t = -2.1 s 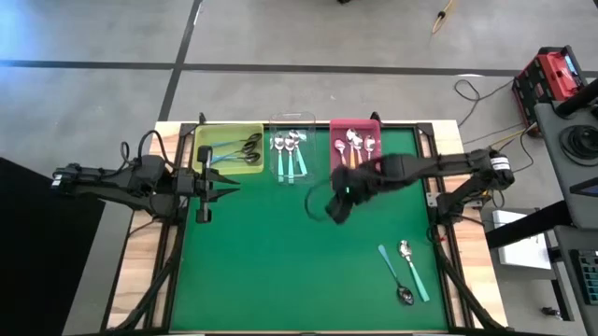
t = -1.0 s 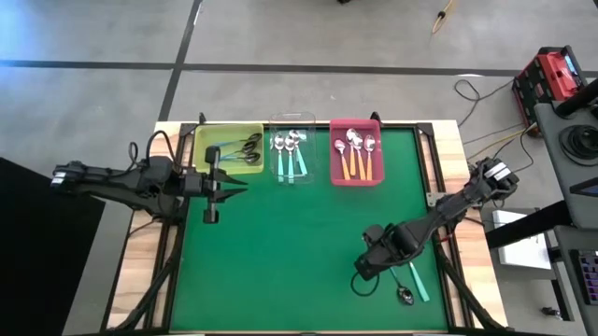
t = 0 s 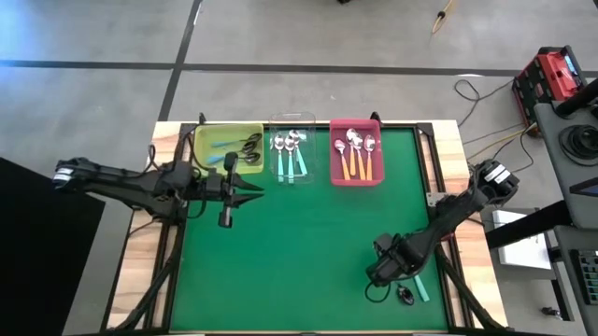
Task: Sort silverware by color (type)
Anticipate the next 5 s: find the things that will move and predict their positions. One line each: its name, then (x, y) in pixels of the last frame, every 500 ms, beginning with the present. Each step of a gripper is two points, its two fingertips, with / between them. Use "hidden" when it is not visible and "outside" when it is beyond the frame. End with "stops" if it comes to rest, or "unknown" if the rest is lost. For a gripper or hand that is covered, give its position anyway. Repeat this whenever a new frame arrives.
black spoon with blue handle: (396, 275) (396, 275) (396, 275) (393, 272) (372, 262) (360, 250) (348, 238) (349, 239) (348, 245) stops
robot's left gripper: (263, 190)/(263, 193) (266, 192)/(266, 195) (267, 192)/(266, 195) (273, 196)/(273, 199) (292, 210)/(291, 213) (312, 229)/(309, 240) (327, 230)/(323, 243) (334, 227)/(331, 240) (337, 230)/(333, 241) stops
robot's right gripper: (386, 272)/(396, 267) (389, 274)/(396, 269) (389, 272)/(391, 271) (388, 270)/(388, 270) (367, 258)/(367, 258) (346, 240)/(346, 240) (340, 235)/(340, 235) (342, 237)/(342, 237) (343, 243)/(343, 242) stops

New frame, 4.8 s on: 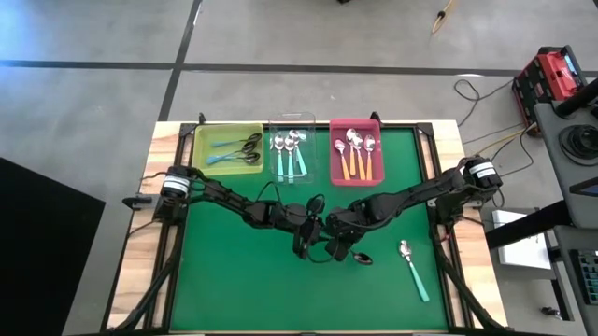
black spoon with blue handle: (344, 245) (343, 247) (339, 242) (324, 231) (305, 223) (298, 226) (302, 232) (306, 234) (309, 231) (311, 224) (312, 220)
robot's left gripper: (333, 234)/(332, 239) (333, 236)/(332, 238) (331, 238)/(331, 238) (317, 228)/(317, 228) (291, 218)/(291, 218) (279, 225)/(279, 225) (285, 228)/(285, 228) (291, 231)/(291, 231) (291, 226)/(291, 231) (297, 218)/(297, 232) (317, 220)/(317, 232)
robot's right gripper: (339, 243)/(339, 243) (338, 245)/(338, 245) (336, 245)/(337, 243) (329, 238)/(335, 230) (335, 219)/(338, 208) (329, 235)/(330, 222) (323, 243)/(323, 229) (323, 241)/(322, 236) (323, 239)/(323, 238) (326, 229)/(326, 228) (324, 231)/(324, 231)

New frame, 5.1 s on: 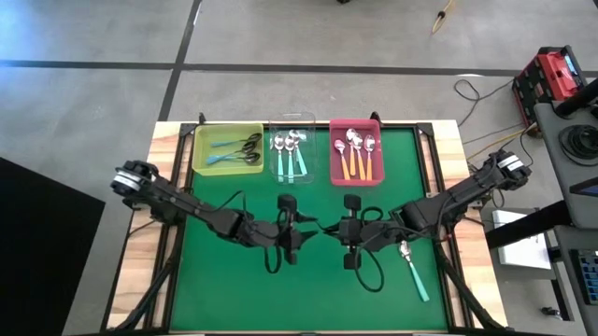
black spoon with blue handle: (312, 220) (312, 222) (306, 220) (283, 200) (260, 179) (245, 164) (240, 155) (236, 150) stops
robot's left gripper: (318, 220)/(318, 231) (318, 222)/(318, 223) (314, 220)/(314, 220) (285, 196)/(285, 196) (242, 167)/(242, 167) (232, 157)/(232, 157) (232, 152)/(232, 152) (231, 143)/(231, 143) (230, 141)/(230, 141) (233, 140)/(233, 140) (235, 138)/(235, 138)
robot's right gripper: (324, 231)/(324, 231) (324, 231)/(324, 231) (320, 227)/(320, 219) (319, 220)/(321, 207) (319, 216)/(322, 204) (318, 206)/(321, 194) (316, 186)/(318, 174) (316, 169)/(318, 157) stops

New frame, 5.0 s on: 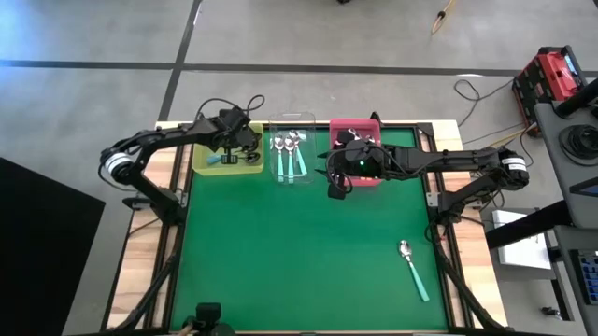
robot's left gripper: (235, 138)/(235, 138) (235, 138)/(235, 138) (235, 138)/(235, 139) (237, 131)/(238, 136) (246, 133)/(248, 138) (262, 153)/(263, 158) (255, 152)/(257, 157) (251, 149)/(253, 154) stops
robot's right gripper: (315, 169)/(318, 158) (315, 169)/(318, 158) (316, 173)/(318, 161) (316, 173)/(318, 162) (318, 175)/(321, 165) (324, 205)/(330, 198) (344, 260)/(351, 254) (379, 271)/(388, 265) (399, 277)/(409, 271) (409, 272)/(418, 265) (408, 268)/(417, 262)

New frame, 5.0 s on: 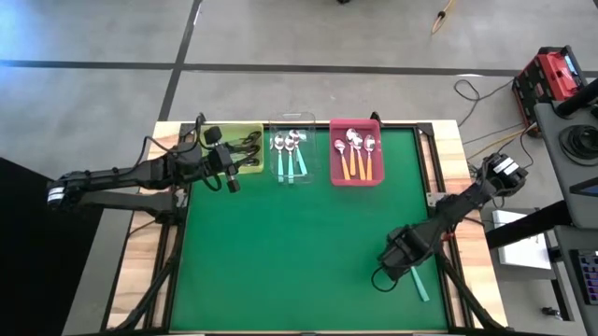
silver spoon with teal handle: (413, 271) (413, 271) (412, 271) (409, 273) (371, 261) (327, 225) (291, 185) (287, 157) (294, 145) (297, 145) (299, 147)
robot's right gripper: (408, 268)/(417, 262) (407, 268)/(416, 262) (406, 269)/(413, 265) (407, 268)/(407, 268) (369, 260)/(370, 260) (323, 227)/(323, 226) (284, 189)/(284, 189) (272, 145)/(272, 145) (283, 121)/(283, 121) (292, 129)/(292, 129) (294, 137)/(294, 137)

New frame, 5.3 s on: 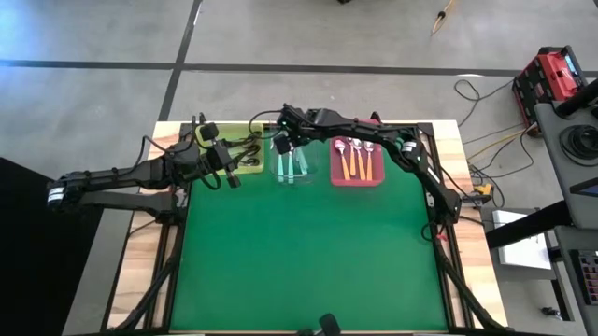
robot's left gripper: (249, 142)/(251, 147) (249, 142)/(251, 147) (249, 142)/(251, 148) (249, 143)/(251, 148) (249, 143)/(251, 148) (249, 143)/(251, 148) (250, 145)/(252, 150) (258, 175)/(258, 180) (256, 201)/(255, 207) (246, 213)/(245, 219) (225, 205)/(224, 210)
robot's right gripper: (295, 138)/(296, 138) (299, 141)/(299, 141) (301, 144)/(301, 143) (303, 145)/(304, 145) (302, 145)/(304, 145) (301, 144)/(303, 143) (289, 150)/(290, 148) (279, 190)/(280, 187) (288, 196)/(289, 193) (311, 195)/(311, 193) (338, 191)/(339, 188)

